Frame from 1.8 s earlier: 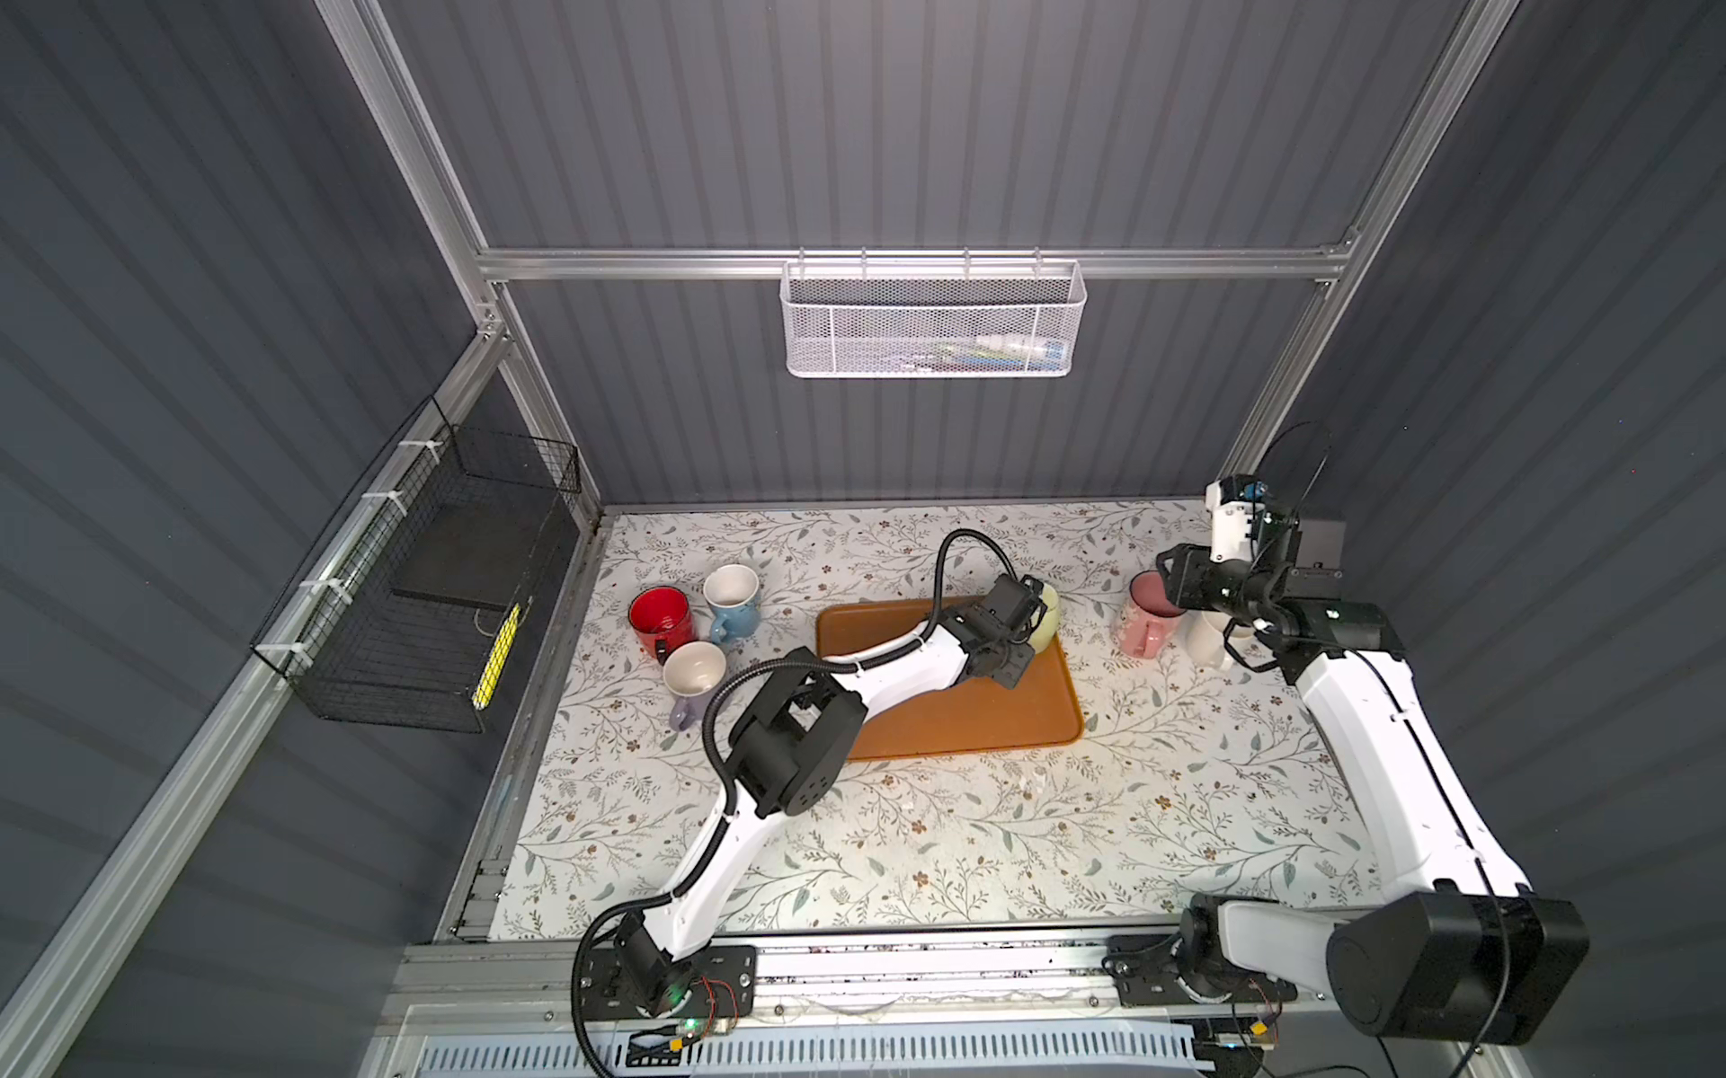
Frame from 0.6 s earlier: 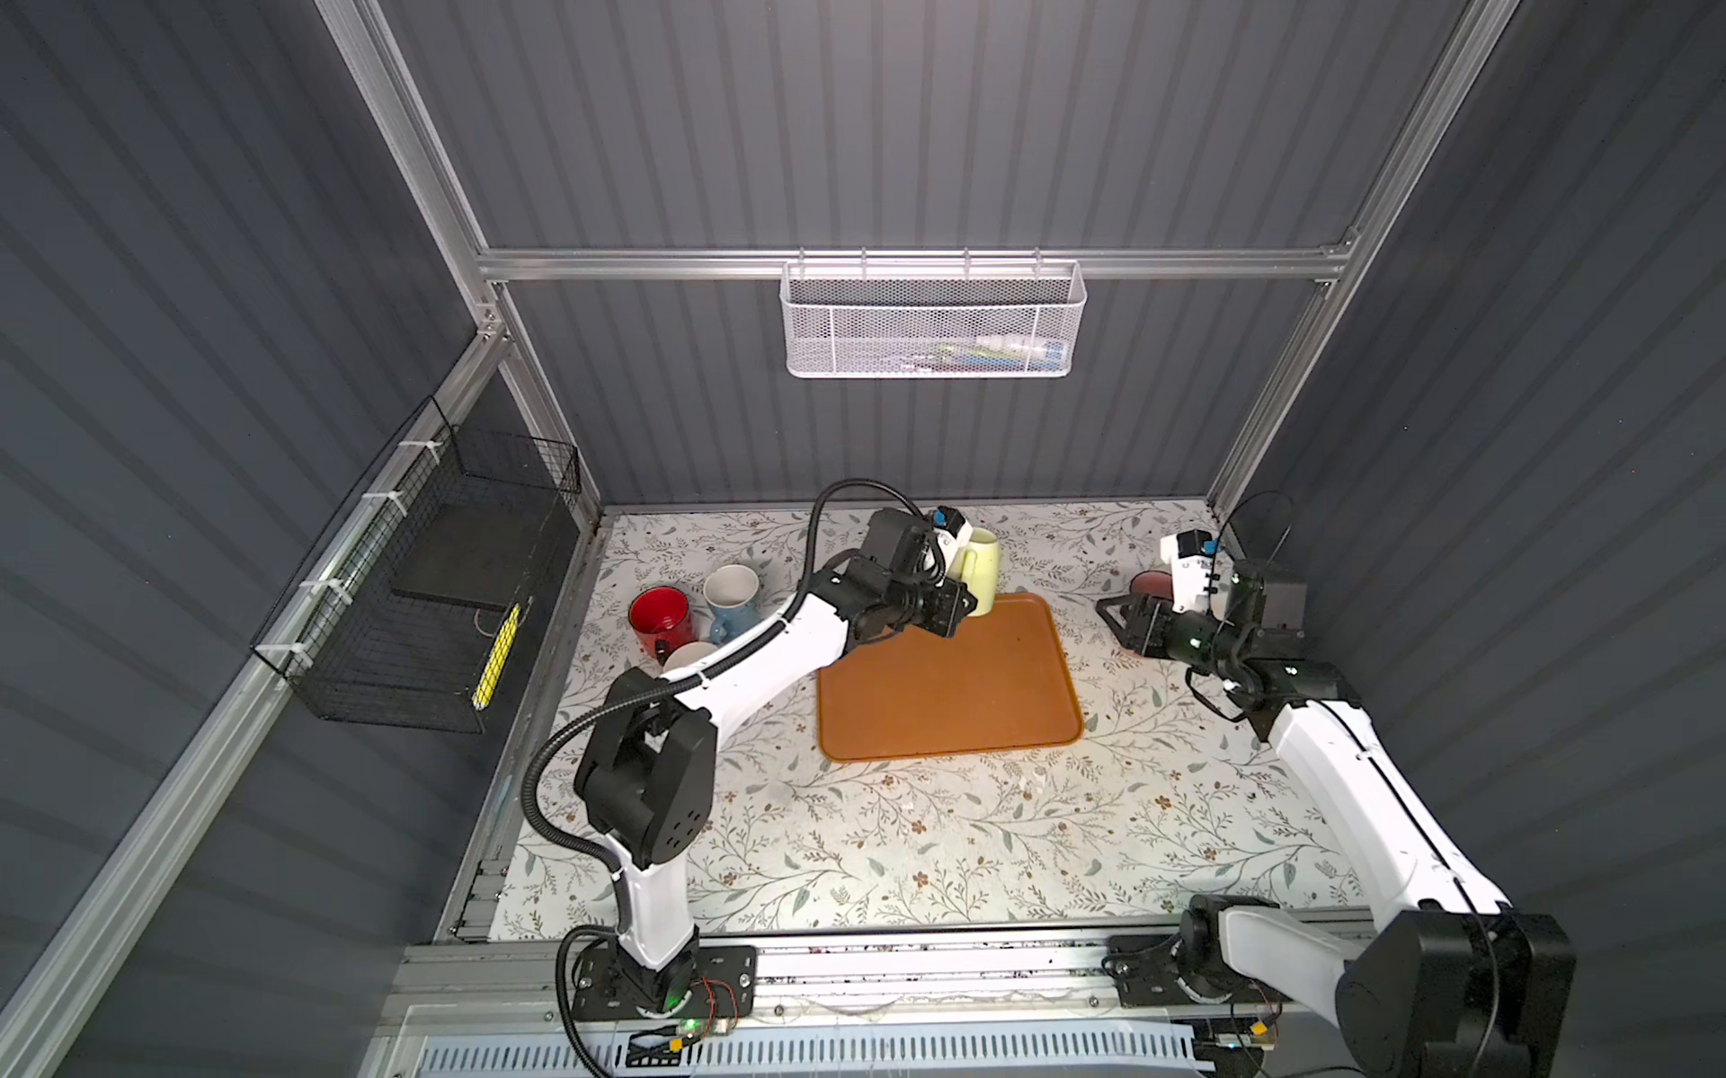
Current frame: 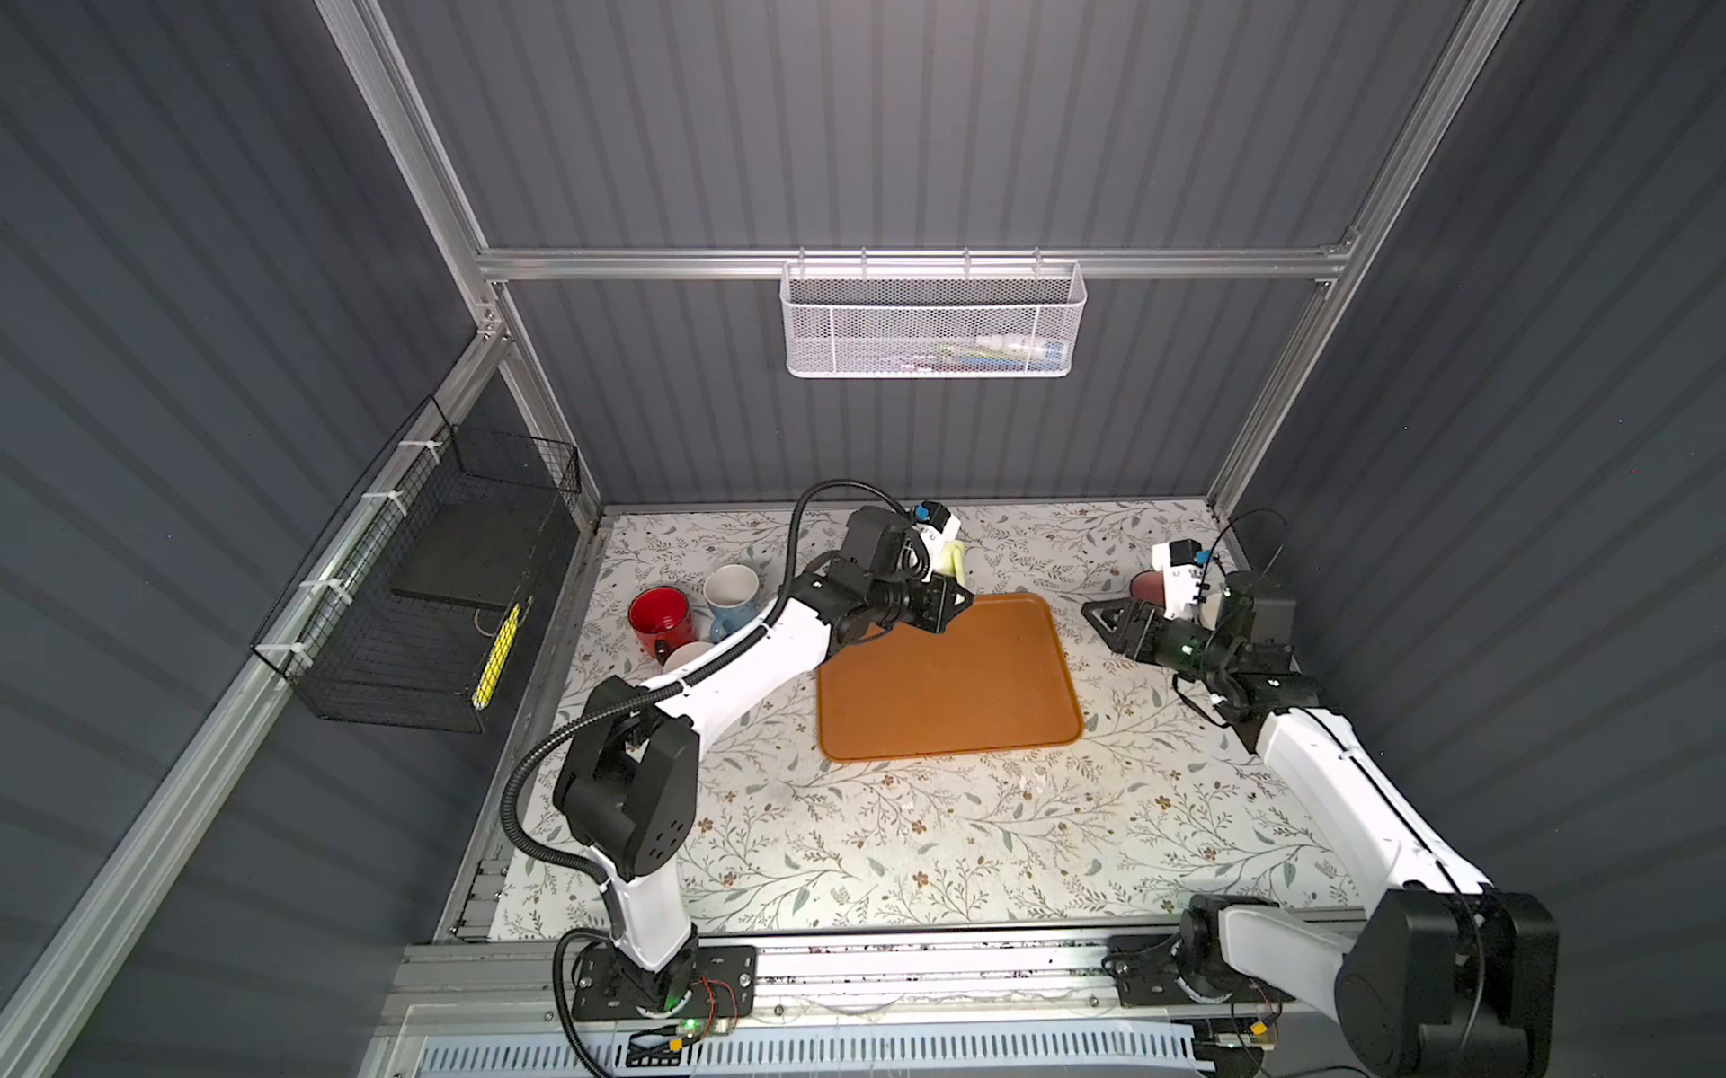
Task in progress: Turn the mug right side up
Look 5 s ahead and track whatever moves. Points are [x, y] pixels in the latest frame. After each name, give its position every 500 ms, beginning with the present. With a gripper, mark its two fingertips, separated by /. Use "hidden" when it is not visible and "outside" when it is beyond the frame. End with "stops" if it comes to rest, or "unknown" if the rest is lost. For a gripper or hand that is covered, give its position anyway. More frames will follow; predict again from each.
pale green mug: [947, 558] [933, 520] [955, 540] [977, 559] [982, 559] [987, 563] [993, 571] [995, 608] [999, 648] [990, 661] [982, 674]
robot's left gripper: [964, 593]/[968, 595] [974, 539]/[977, 538] [991, 543]/[994, 541] [1006, 543]/[1008, 540] [1011, 538]/[1012, 535] [1019, 537]/[1020, 534] [1022, 528]/[1023, 525] [1020, 561]/[1021, 557] [1012, 595]/[1013, 590] [996, 616]/[998, 611] [984, 618]/[986, 613]
robot's right gripper: [1084, 608]/[1101, 612] [1045, 649]/[1068, 645] [1032, 635]/[1058, 628] [999, 607]/[1025, 595] [994, 593]/[1019, 583] [999, 573]/[1010, 569] [1006, 565]/[1008, 564] [1015, 605]/[1017, 604] [1027, 646]/[1029, 645] [1026, 665]/[1028, 665] [1010, 657]/[1010, 657]

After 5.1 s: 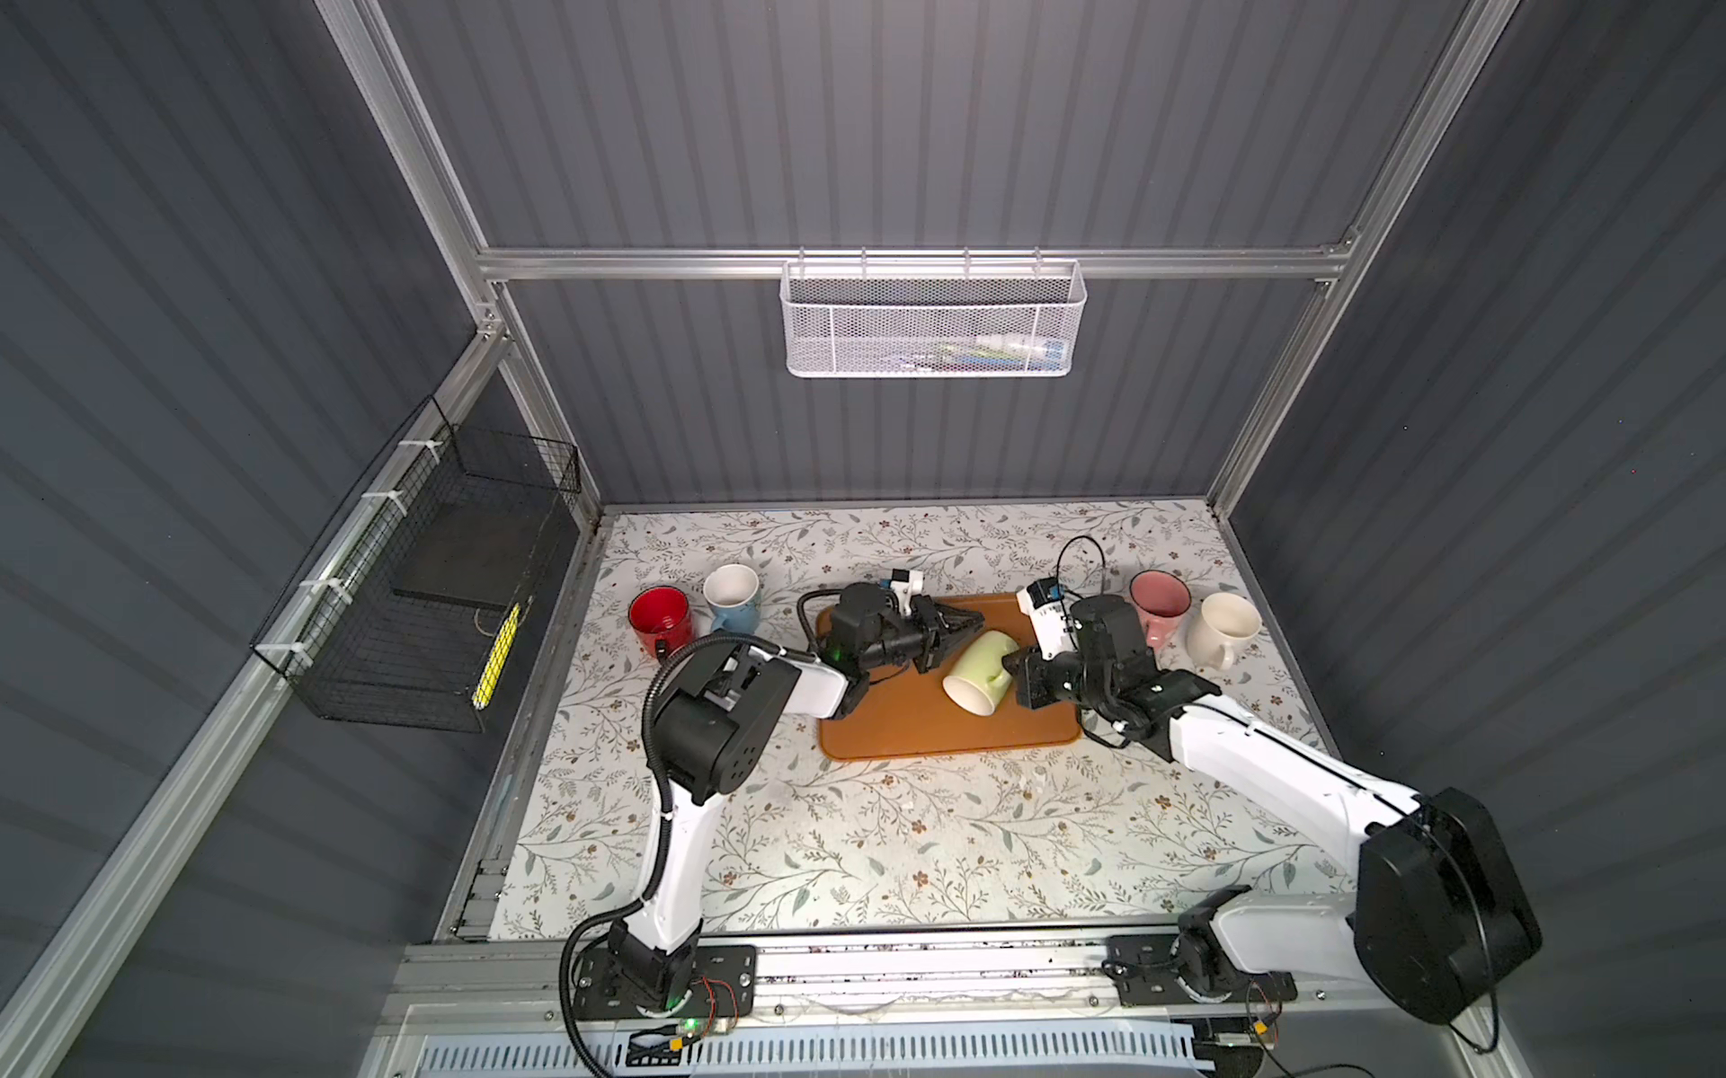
pale green mug: [982, 674] [1014, 717] [1017, 720] [1019, 721] [1024, 722] [1038, 714] [1030, 701] [1077, 603] [1082, 566] stops
robot's left gripper: [982, 621]/[983, 617] [973, 629]/[975, 624] [913, 612]/[916, 608] [853, 620]/[857, 617] [839, 625]/[842, 622] [838, 625]/[841, 622] [836, 628]/[839, 625] [875, 619]/[880, 618] [861, 626]/[867, 625] [860, 632]/[865, 631] [859, 640]/[866, 638]
robot's right gripper: [1005, 660]/[1005, 660] [1012, 677]/[1032, 670] [990, 711]/[1054, 691] [984, 712]/[1039, 683] [1000, 716]/[1035, 696] [1044, 704]/[1059, 697] [1045, 693]/[1050, 691] [1102, 597]/[1107, 597] [1102, 568]/[1107, 567] stops

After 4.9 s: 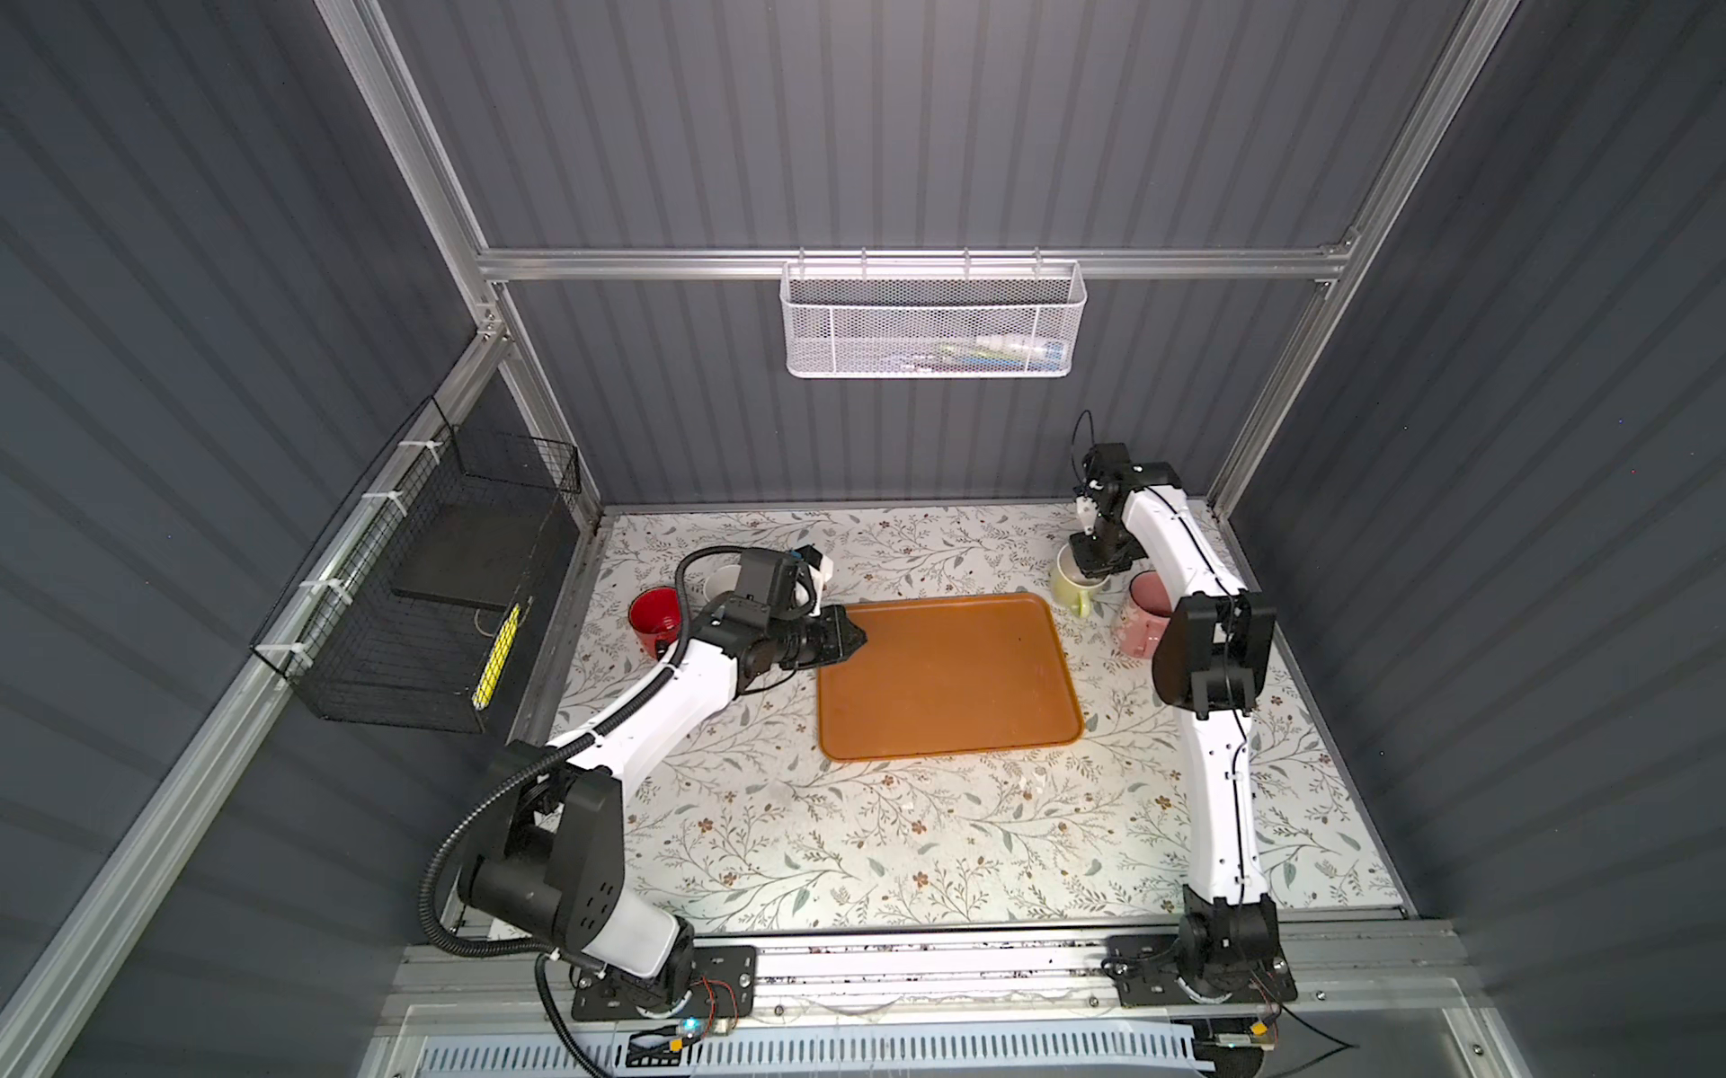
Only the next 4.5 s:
robot's left gripper: [860, 638]/[866, 637] [841, 638]/[860, 635] [789, 589]/[832, 589] [711, 572]/[786, 571] [638, 670]/[715, 653] [639, 693]/[709, 678] [658, 679]/[724, 672] [673, 661]/[737, 659] stops
robot's right gripper: [1095, 574]/[1100, 573] [1080, 562]/[1120, 552] [1109, 467]/[1180, 453] [1146, 526]/[1228, 518] [1143, 610]/[1222, 610] [1141, 674]/[1213, 686] [1126, 652]/[1195, 659] [1127, 641]/[1194, 647] stops

